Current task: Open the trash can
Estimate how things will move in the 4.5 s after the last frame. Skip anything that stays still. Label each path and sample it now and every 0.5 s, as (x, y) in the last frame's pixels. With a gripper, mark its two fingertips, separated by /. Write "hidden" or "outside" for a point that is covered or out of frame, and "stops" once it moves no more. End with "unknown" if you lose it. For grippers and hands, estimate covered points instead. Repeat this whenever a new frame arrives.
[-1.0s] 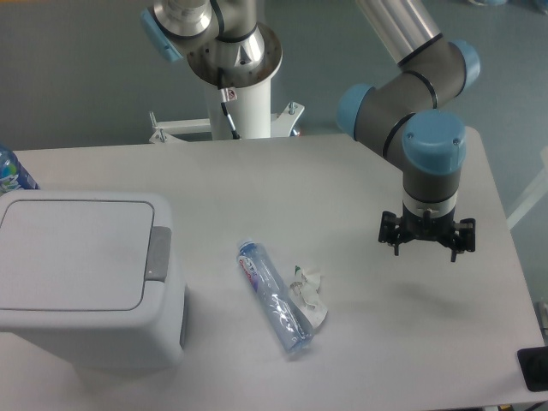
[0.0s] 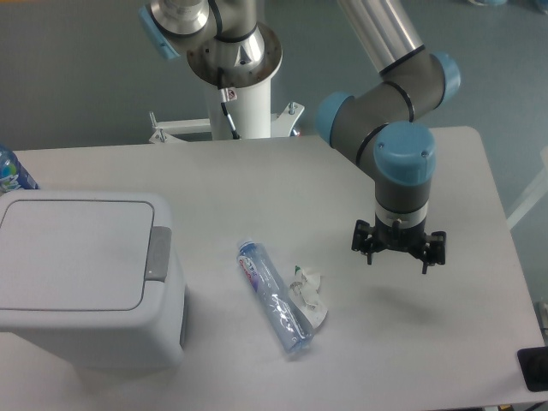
white trash can lid: (73, 254) (73, 254) (73, 254) (73, 254) (73, 254) (73, 254) (73, 254) (36, 240) (8, 231) (10, 236)
gripper: (410, 278)/(360, 270) (392, 282)/(343, 274) (380, 302)/(327, 298) (315, 292)/(251, 290) (219, 269)/(150, 257) (210, 272)/(144, 259) (217, 287)/(150, 275) (217, 287)/(151, 276) (217, 286)/(149, 274) (316, 296)/(251, 291)

